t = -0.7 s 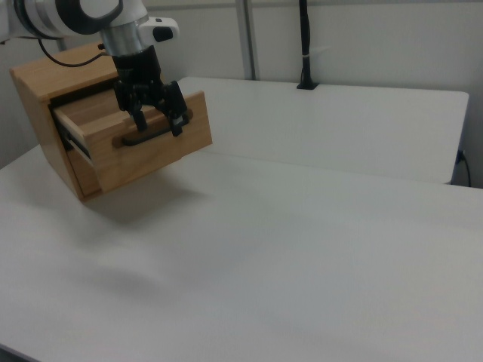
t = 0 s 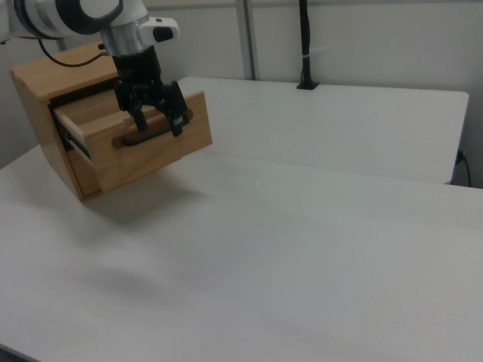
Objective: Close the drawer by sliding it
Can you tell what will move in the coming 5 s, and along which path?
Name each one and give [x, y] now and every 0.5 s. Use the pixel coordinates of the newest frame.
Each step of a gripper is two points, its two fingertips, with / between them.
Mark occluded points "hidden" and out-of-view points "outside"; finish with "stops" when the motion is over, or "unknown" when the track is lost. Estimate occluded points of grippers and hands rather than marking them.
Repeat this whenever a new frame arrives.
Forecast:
wooden drawer with black handle: [137, 134] [137, 134] [137, 134] [137, 134] [137, 134] [133, 130] [125, 123] [118, 116] [113, 112] [110, 109] [109, 108]
gripper: [178, 134]/[146, 130] [184, 136]/[148, 135] [193, 150]/[171, 151] [171, 146]/[171, 146] [170, 148]/[169, 148] [169, 154]/[169, 154] [157, 152]/[157, 152] [138, 149]/[138, 149] [134, 140]/[134, 140] [131, 133]/[131, 133] [130, 131]/[130, 131]

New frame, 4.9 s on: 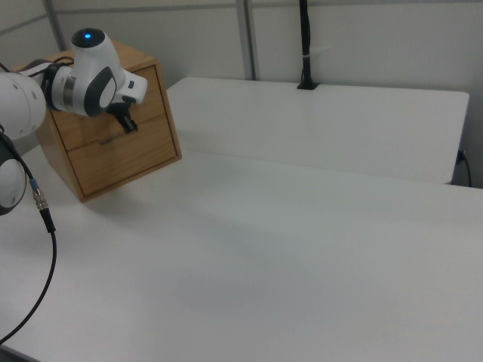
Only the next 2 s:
gripper: [129, 131]/[129, 131] [139, 130]/[139, 129] [151, 140]/[151, 139] [170, 138]/[156, 126] [176, 140]/[148, 130]

